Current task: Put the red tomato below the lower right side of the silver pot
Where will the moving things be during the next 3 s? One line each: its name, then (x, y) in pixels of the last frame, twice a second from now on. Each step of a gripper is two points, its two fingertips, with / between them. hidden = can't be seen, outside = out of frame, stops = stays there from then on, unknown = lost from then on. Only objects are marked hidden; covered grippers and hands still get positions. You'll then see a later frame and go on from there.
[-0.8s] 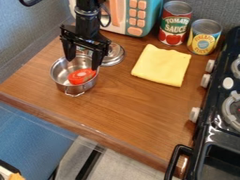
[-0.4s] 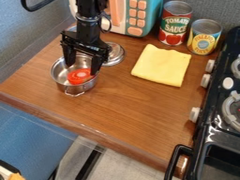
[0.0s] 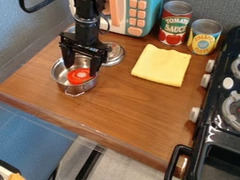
red tomato half: (81, 76) (77, 74) (73, 72) (84, 66) (106, 57) (113, 89) (109, 108)
black robot gripper: (68, 68)/(92, 76) (67, 70)/(87, 77) (65, 72)/(82, 77) (77, 67)/(94, 72) (100, 58)/(117, 64) (108, 88)/(124, 95) (110, 100)/(128, 112)

